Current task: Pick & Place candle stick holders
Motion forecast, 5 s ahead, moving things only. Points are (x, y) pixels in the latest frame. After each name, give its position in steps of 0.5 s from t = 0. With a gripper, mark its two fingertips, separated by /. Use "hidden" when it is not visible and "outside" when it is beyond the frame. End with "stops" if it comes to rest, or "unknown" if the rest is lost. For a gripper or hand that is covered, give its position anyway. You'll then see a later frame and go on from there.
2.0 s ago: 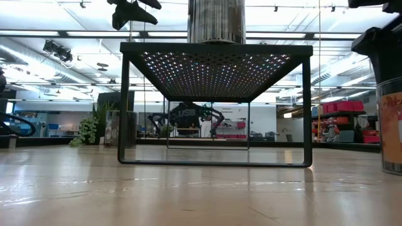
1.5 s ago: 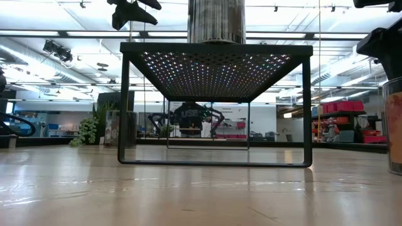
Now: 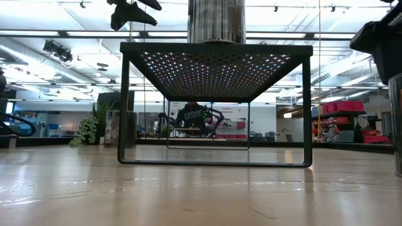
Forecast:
metallic candle jar with orange label: (401, 125) hidden hidden hidden (401, 122) (400, 122) (397, 123) (394, 124) (391, 125) (389, 125) (387, 124)
robot's right gripper: outside/(394, 82) outside outside outside outside outside outside outside outside outside outside/(400, 105)

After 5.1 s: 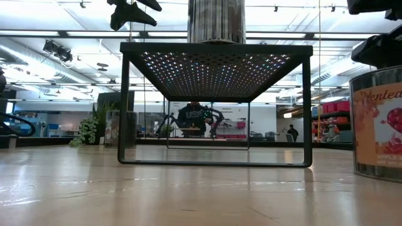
metallic candle jar with orange label: (387, 124) (386, 124) (385, 123) (385, 122) (381, 122) (380, 122) (379, 122) stops
robot's right gripper: outside/(399, 104) outside/(393, 96) outside/(398, 96) outside/(396, 96) outside/(385, 100) outside/(385, 101) outside/(382, 99) outside/(375, 97) outside/(367, 96) outside/(351, 88) outside/(335, 92)

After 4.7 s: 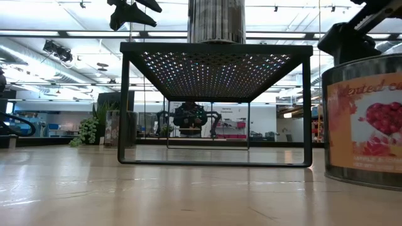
metallic candle jar with orange label: (376, 122) (377, 122) (373, 122) (369, 120) (386, 93) (379, 27) (309, 4) (287, 4) (281, 7) (276, 9) (292, 13)
robot's right gripper: outside/(343, 84) outside/(332, 98) (390, 65)/(323, 101) (380, 70)/(328, 100) outside/(356, 84) outside/(351, 17) outside outside outside/(265, 5) outside/(263, 13) outside/(258, 13)

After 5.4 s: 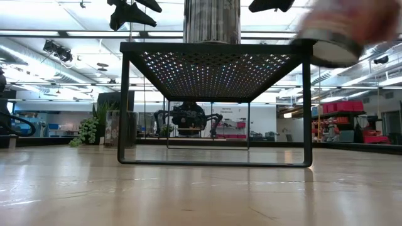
metallic candle jar with orange label: (344, 24) (398, 131) (398, 132) (398, 132) (398, 132) (399, 132) (401, 132) (401, 132) (401, 132) (394, 133) (389, 134)
robot's right gripper: outside/(253, 10) outside/(258, 15) (299, 12)/(285, 41) (362, 29)/(335, 59) outside/(399, 66) outside outside outside outside outside outside

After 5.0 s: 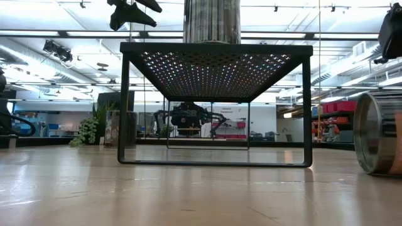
metallic candle jar with orange label: (389, 134) (390, 92) (383, 6) (333, 0) (313, 2) (289, 12) (277, 25) (272, 30) (264, 29) (260, 31) (258, 33)
robot's right gripper: outside outside outside outside outside/(321, 1) outside/(294, 20) (288, 6)/(284, 35) (287, 12)/(283, 40) (263, 11)/(261, 42) (243, 6)/(243, 35) outside/(234, 25)

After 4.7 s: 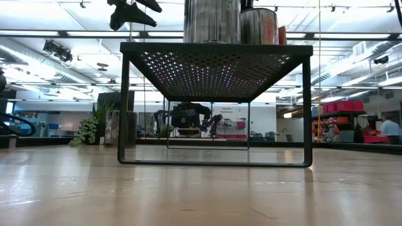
robot's left gripper: (156, 24)/(161, 12) (156, 24)/(161, 12) (156, 24)/(161, 12) (156, 24)/(161, 12) (160, 15)/(164, 2) (115, 64)/(119, 62) (112, 93)/(117, 95) (119, 100)/(127, 102) (117, 105)/(130, 108) (117, 112)/(130, 116) (119, 106)/(131, 109)
robot's right gripper: (236, 7)/(236, 35) outside/(233, 18) outside outside outside outside outside outside outside outside outside

